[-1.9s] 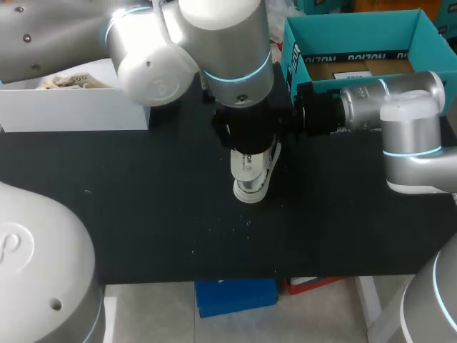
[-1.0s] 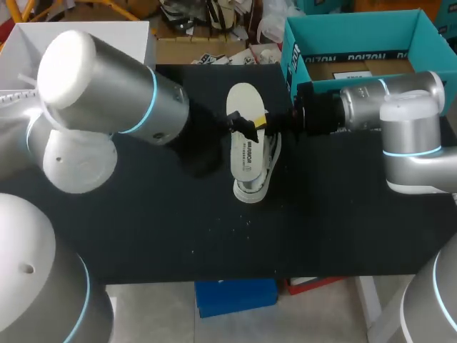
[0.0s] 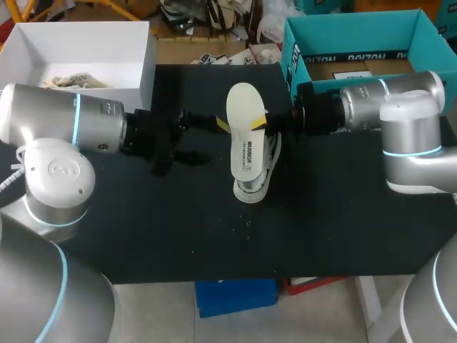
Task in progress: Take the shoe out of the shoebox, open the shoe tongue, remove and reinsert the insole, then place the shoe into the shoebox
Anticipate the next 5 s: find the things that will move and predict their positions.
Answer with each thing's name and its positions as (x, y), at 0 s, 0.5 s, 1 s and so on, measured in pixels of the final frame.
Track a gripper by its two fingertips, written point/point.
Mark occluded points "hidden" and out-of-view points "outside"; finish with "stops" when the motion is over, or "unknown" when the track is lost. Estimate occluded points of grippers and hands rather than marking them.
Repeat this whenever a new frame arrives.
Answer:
white insole with blue underside: (246, 131) (246, 131) (246, 131) (246, 131) (247, 131) (245, 138) (239, 151) (231, 164) (232, 172) (237, 181) (241, 181)
robot's left gripper: (231, 128)/(217, 153) (228, 128)/(226, 151) (235, 126)/(238, 136) (243, 123)/(245, 131) (247, 124)/(247, 127) (250, 129)/(249, 130) (240, 144)/(239, 146) (233, 158)/(232, 159) (234, 166)/(233, 168) (240, 177)/(239, 179) (242, 175)/(241, 176)
robot's right gripper: (250, 128)/(250, 129) (250, 128)/(250, 129) (250, 128)/(250, 129) (250, 128)/(250, 129) (250, 128)/(250, 129) (252, 122)/(253, 127) (276, 123)/(283, 144) (295, 127)/(309, 149) (301, 135)/(318, 156) (313, 152)/(335, 166) (318, 158)/(343, 164)

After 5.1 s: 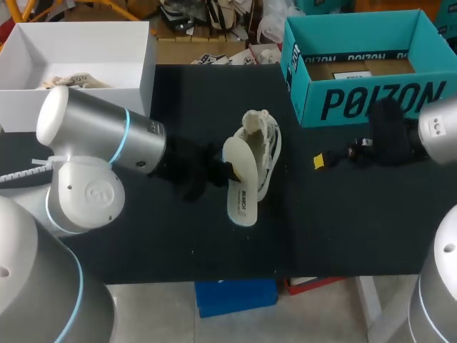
white insole with blue underside: (241, 180) (244, 180) (247, 181) (251, 182) (245, 184) (243, 186) (244, 182) (244, 177) (246, 173) (249, 166) (253, 163)
robot's left gripper: (243, 175)/(242, 176) (245, 175)/(244, 176) (248, 175)/(246, 176) (254, 178)/(253, 180) (248, 178)/(247, 179) (248, 180)/(247, 182) (243, 179)/(242, 180) (245, 173)/(244, 174) (250, 165)/(248, 166) (254, 158)/(252, 159) (265, 152)/(256, 161)
robot's right gripper: (318, 161)/(343, 164) (318, 180)/(347, 166) (327, 192)/(361, 173) stops

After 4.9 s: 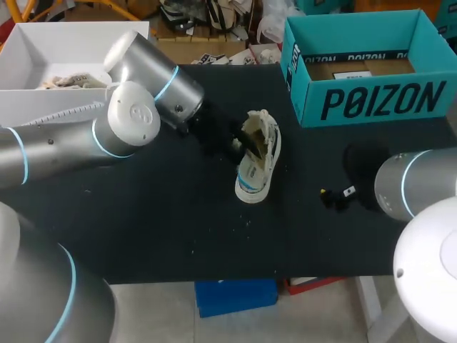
white insole with blue underside: (253, 163) (254, 163) (255, 161) (255, 158) (254, 158) (255, 158) (257, 155) (259, 155) (258, 157) stops
robot's left gripper: (263, 154)/(257, 159) (262, 155)/(246, 168) (253, 167)/(252, 168) (253, 159)/(252, 160) (259, 155)/(249, 165) (257, 162)/(244, 174) (254, 165)/(253, 166) (258, 164)/(257, 165) (263, 173)/(257, 177) (257, 156)/(248, 161) (254, 169)/(254, 169)

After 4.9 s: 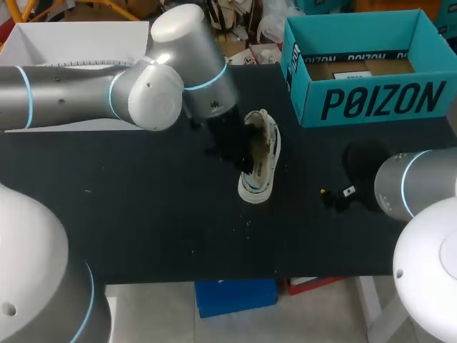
robot's left gripper: (254, 168)/(254, 168) (254, 175)/(254, 175) (259, 168)/(259, 168) (242, 134)/(242, 134) (236, 98)/(236, 98) (259, 117)/(259, 117) (253, 136)/(253, 136) (245, 120)/(232, 129) (255, 126)/(225, 135) (255, 124)/(222, 134) (255, 125)/(221, 135)

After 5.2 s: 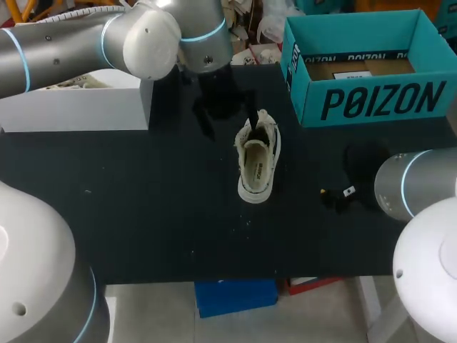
white insole with blue underside: (257, 160) (257, 160) (257, 160) (257, 160) (257, 160) (257, 160) (257, 160) (257, 160) (258, 140) (229, 88) (196, 52)
white canvas sneaker: (258, 156) (258, 156) (258, 156) (258, 156) (258, 156) (258, 156) (258, 156) (258, 156) (257, 134) (224, 81) (161, 44)
robot's left gripper: (255, 125)/(221, 135) (250, 127)/(216, 134) (238, 132)/(225, 133) (248, 126)/(228, 127) (255, 133)/(231, 133) (248, 141)/(234, 141) (248, 150)/(234, 150) (246, 151)/(245, 151) (248, 131)/(247, 132) (220, 77)/(219, 78) (152, 41)/(151, 42)

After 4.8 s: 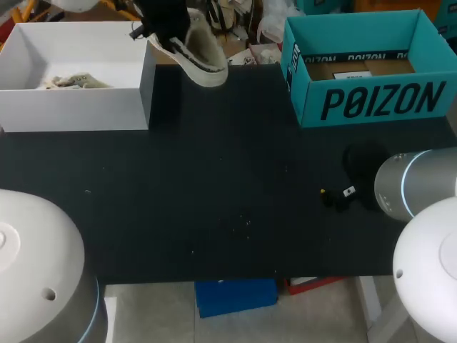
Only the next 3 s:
white canvas sneaker: (187, 46) (121, 41) (86, 36) (71, 36) (76, 44) (84, 54) (87, 62)
robot's left gripper: (181, 47)/(180, 48) (116, 45)/(115, 46) (77, 40)/(77, 41) (62, 43)/(62, 44) (71, 51)/(70, 52) (81, 59)/(80, 60) (86, 67)/(86, 68)

